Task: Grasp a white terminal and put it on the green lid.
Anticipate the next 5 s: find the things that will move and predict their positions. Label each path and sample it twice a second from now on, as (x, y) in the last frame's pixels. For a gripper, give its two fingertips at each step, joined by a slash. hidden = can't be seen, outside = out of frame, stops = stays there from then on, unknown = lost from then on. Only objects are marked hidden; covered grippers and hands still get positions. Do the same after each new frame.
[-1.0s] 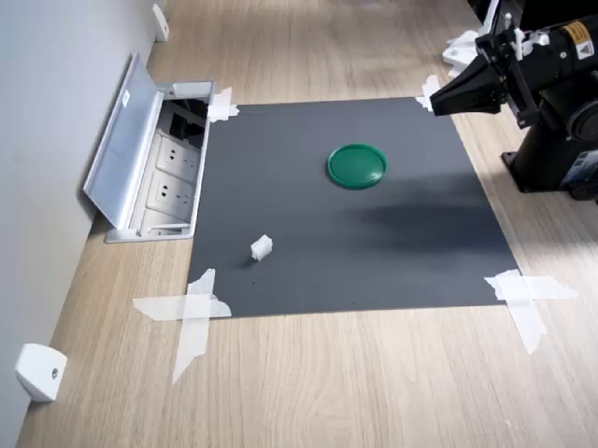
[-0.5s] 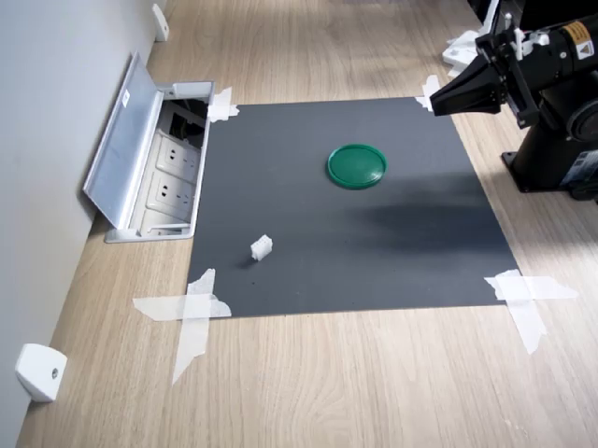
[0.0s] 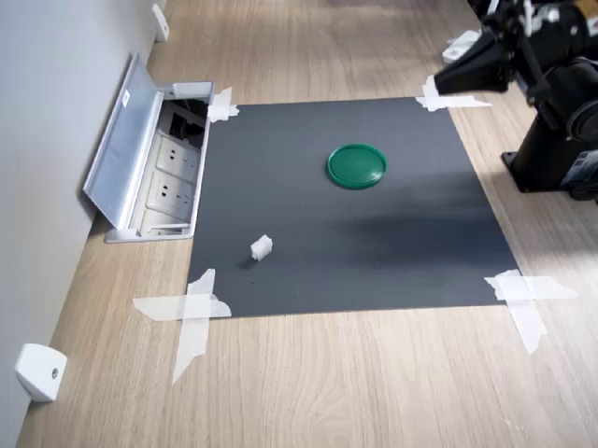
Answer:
white terminal: (262, 247) (262, 247) (262, 247) (262, 247) (262, 247) (262, 247) (262, 247) (262, 247) (262, 247) (262, 247) (291, 209)
black robot gripper: (435, 81)/(437, 88) (382, 89)/(390, 98) (330, 97)/(342, 109) (278, 105)/(294, 119) (221, 125)/(262, 161) (224, 190)/(265, 219) (230, 207)/(269, 235) (235, 224)/(272, 250) (240, 241)/(276, 266) (247, 249)/(276, 269) (280, 213)/(302, 228)

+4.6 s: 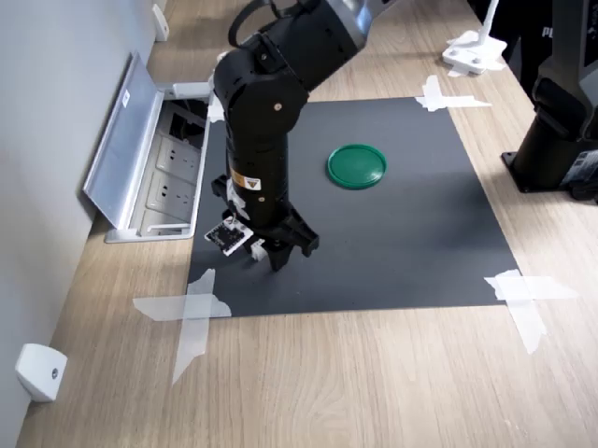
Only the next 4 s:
white terminal: (262, 247) (298, 199) (335, 151) (356, 134) (360, 142) (360, 148) (359, 154) stops
black robot gripper: (249, 250)/(277, 270) (288, 203)/(309, 217) (328, 157)/(341, 165) (349, 140)/(362, 146) (353, 148)/(365, 153) (340, 136)/(359, 151) (322, 119)/(350, 147) (362, 90)/(379, 109) (402, 60)/(408, 71)

